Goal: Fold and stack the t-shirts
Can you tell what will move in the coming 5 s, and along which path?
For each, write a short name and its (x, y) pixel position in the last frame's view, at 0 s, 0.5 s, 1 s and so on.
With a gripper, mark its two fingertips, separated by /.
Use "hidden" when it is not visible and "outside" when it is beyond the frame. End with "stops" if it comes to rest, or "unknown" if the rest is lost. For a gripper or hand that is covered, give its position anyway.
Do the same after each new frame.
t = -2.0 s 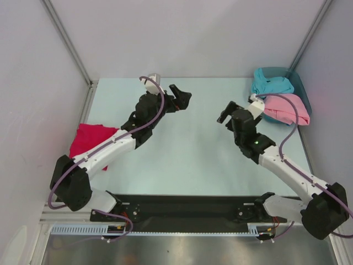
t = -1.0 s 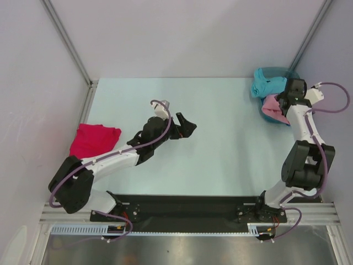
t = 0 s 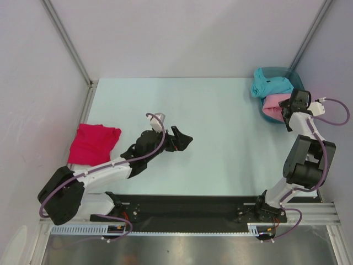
pink t-shirt: (287, 109) (283, 105) (268, 96) (229, 106) (211, 153) (209, 150) (204, 143) (196, 131) (195, 128) stops
robot's left gripper: (178, 138)/(192, 138) (179, 139)/(192, 140) (181, 143)/(195, 144) (181, 144)/(194, 145) (176, 141)/(190, 142) (178, 143)/(192, 146) (179, 147)/(194, 151) (182, 151)/(196, 155) (181, 151)/(196, 155) (175, 139)/(191, 141) (176, 142)/(192, 144)
robot's right gripper: (285, 108)/(291, 125) (287, 113)/(287, 113) (276, 75)/(276, 75) (232, 92)/(232, 92) (220, 138)/(220, 138) (208, 138)/(208, 138) (195, 125)/(195, 125) (185, 110)/(192, 113) (210, 96)/(220, 101) (220, 133)/(228, 138) (211, 138)/(219, 143)

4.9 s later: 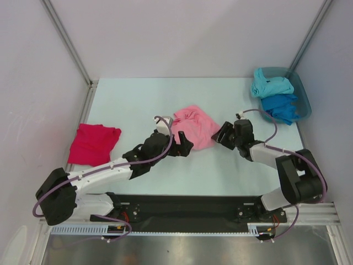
pink t-shirt: (195, 128) (195, 128) (194, 127) (197, 119) (201, 110) (194, 97) (199, 97) (200, 108) (199, 110) (201, 99) (212, 81)
robot's left gripper: (176, 142)/(192, 144) (176, 142)/(192, 145) (177, 143)/(192, 145) (178, 144)/(194, 146) (179, 145)/(194, 147) (180, 148)/(195, 150) (179, 148)/(194, 150) (178, 149)/(192, 151) (180, 152)/(195, 155) (182, 157)/(197, 161) (179, 158)/(195, 161)
robot's right gripper: (213, 137)/(220, 141) (206, 138)/(212, 141) (209, 136)/(209, 136) (200, 105)/(200, 105) (190, 84)/(190, 84) (181, 36)/(181, 36) (213, 44)/(213, 44) (220, 69)/(220, 69) (202, 75)/(202, 75) (202, 43)/(202, 43) (220, 21)/(220, 21)

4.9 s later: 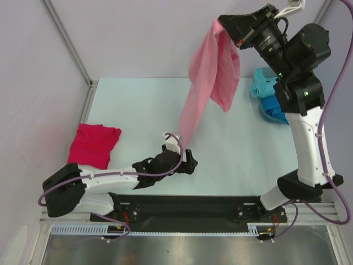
pink t-shirt: (212, 76) (215, 113) (216, 116) (218, 119) (220, 123) (225, 125) (231, 127) stops
robot's left gripper: (181, 158)/(197, 162) (165, 156)/(182, 156) (171, 156)/(187, 159) (178, 157)/(195, 161) (179, 155)/(195, 159) (178, 153)/(195, 157) (175, 152)/(192, 156) (175, 153)/(191, 157) (175, 152)/(191, 156) stops
robot's right gripper: (221, 16)/(221, 16) (216, 40)/(216, 40) (224, 37)/(224, 37) (227, 47)/(227, 47) (238, 63)/(238, 63) (254, 81)/(254, 81) (251, 78)/(261, 91) (247, 90)/(259, 103) (246, 129)/(256, 142) (250, 132)/(259, 145) (248, 133)/(254, 146)

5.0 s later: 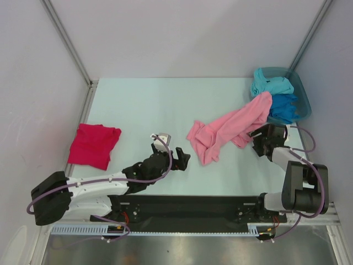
pink t-shirt: (231, 127) (231, 127) (231, 127) (231, 126) (228, 128) (233, 114) (238, 102) (235, 104) (232, 105) (230, 107) (230, 108)
robot's left gripper: (173, 151)/(189, 154) (169, 149)/(185, 152) (167, 149)/(183, 152) (169, 152)/(185, 155) (177, 161)/(192, 164) (179, 161)/(194, 165) (181, 163)/(196, 167) (206, 164)/(222, 172) (214, 172)/(229, 184) (212, 164)/(228, 175) (196, 148)/(213, 155)
robot's right gripper: (248, 133)/(254, 146) (247, 134)/(251, 144) (249, 137)/(249, 137) (249, 125)/(249, 125) (242, 95)/(242, 95) (247, 53)/(247, 53) (251, 31)/(251, 31) (257, 12)/(257, 12) (259, 14)/(259, 14) (258, 20)/(258, 20) (260, 26)/(260, 26)

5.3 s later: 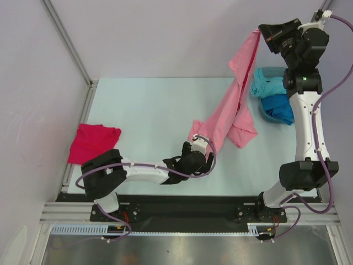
pink t-shirt: (230, 109) (230, 110) (230, 110) (231, 111) (233, 110) (224, 119) (211, 125) (202, 123) (209, 127) (207, 132) (208, 120)
robot's left gripper: (194, 154)/(210, 162) (203, 154)/(219, 162) (211, 154)/(227, 162) (214, 153)/(222, 157) (203, 153)/(203, 153) (169, 140)/(169, 140) (139, 135)/(139, 135) (131, 118)/(131, 118) (116, 107)/(116, 107) (116, 106)/(116, 106) (124, 93)/(124, 93)
robot's right gripper: (261, 26)/(261, 26) (260, 29)/(260, 29) (262, 29)/(262, 29) (265, 31)/(265, 31) (267, 37)/(267, 37) (271, 46)/(271, 46) (280, 52)/(280, 52) (274, 49)/(274, 49) (293, 70)/(293, 70) (286, 65)/(286, 65) (291, 35)/(291, 35)

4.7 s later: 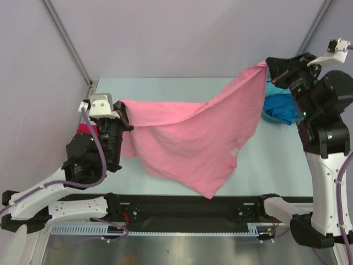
pink t-shirt: (198, 133) (216, 109) (218, 126) (215, 138) (206, 135) (197, 133) (192, 131) (191, 131) (190, 133) stops
robot's left gripper: (122, 100)/(122, 100) (114, 92)/(114, 92) (106, 92)/(106, 92) (130, 87)/(130, 87) (138, 90)/(138, 90) (147, 90)/(147, 90) (139, 76)/(150, 75) (137, 86)/(150, 84) (131, 93)/(146, 91) (137, 120)/(149, 118) (137, 124)/(149, 123)
robot's right gripper: (270, 57)/(270, 57) (331, 32)/(331, 32) (334, 46)/(334, 46) (275, 48)/(275, 48) (258, 68)/(258, 68) (235, 75)/(235, 75) (225, 63)/(225, 63) (226, 62)/(226, 62) (226, 54)/(239, 61) (228, 108)/(240, 118) (210, 143)/(222, 151)

